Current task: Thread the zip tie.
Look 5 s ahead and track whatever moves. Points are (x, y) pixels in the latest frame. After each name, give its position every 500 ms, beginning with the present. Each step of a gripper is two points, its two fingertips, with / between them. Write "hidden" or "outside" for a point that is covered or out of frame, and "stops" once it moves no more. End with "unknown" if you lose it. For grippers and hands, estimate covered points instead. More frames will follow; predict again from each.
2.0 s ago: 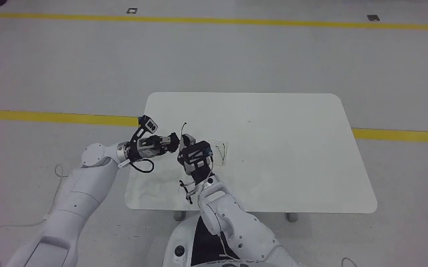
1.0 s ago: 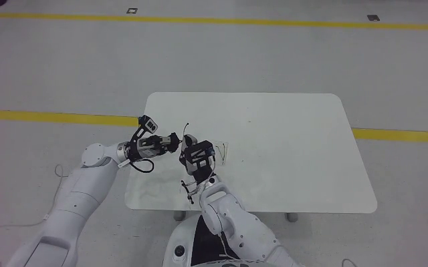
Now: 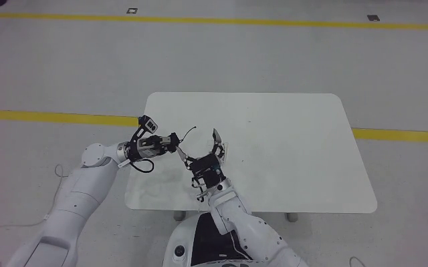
black zip tie: (186, 134) (186, 134) (179, 127) (179, 126) (174, 117) (177, 116) (180, 116) (181, 116) (177, 116) (175, 118) (175, 121)
black zip tie: (176, 142) (176, 142) (171, 136) (171, 136) (169, 129) (172, 129) (174, 128) stops
robot's left gripper: (179, 140)/(179, 139) (179, 140)/(179, 139) (173, 135)/(173, 135) (172, 135)/(172, 134) (170, 128)/(170, 128) (176, 128)/(176, 127) stops
robot's right gripper: (175, 148)/(217, 129) (176, 147)/(217, 126) (174, 148)/(213, 122) (173, 149)/(206, 118) (173, 147)/(209, 117) (175, 145)/(211, 117) (175, 144)/(212, 115) (178, 134)/(199, 118) (179, 131)/(190, 122) (183, 127)/(184, 126) (185, 126)/(186, 126)

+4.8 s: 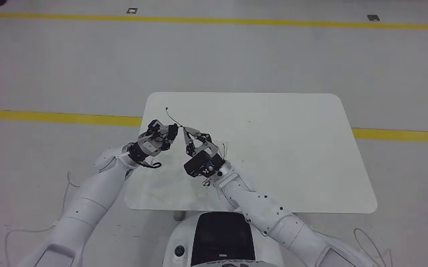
black zip tie: (174, 119) (178, 122) (182, 124) (184, 125) (186, 125) (187, 125) (188, 125) stops
robot's right gripper: (184, 126)/(184, 126) (187, 126)/(187, 125) (190, 125)/(191, 125) (192, 124)/(193, 124) (195, 124)/(195, 124) (196, 124)/(197, 124) stops

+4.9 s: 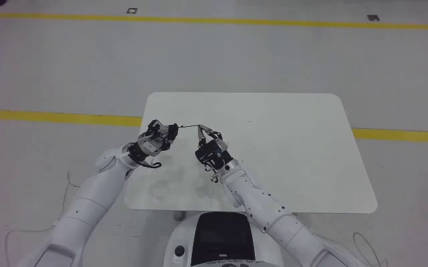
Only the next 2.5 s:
robot's right gripper: (199, 124)/(199, 124) (199, 124)/(199, 124) (200, 124)/(201, 124) (201, 124)/(201, 124) (192, 131)/(214, 118) (190, 138)/(224, 117)

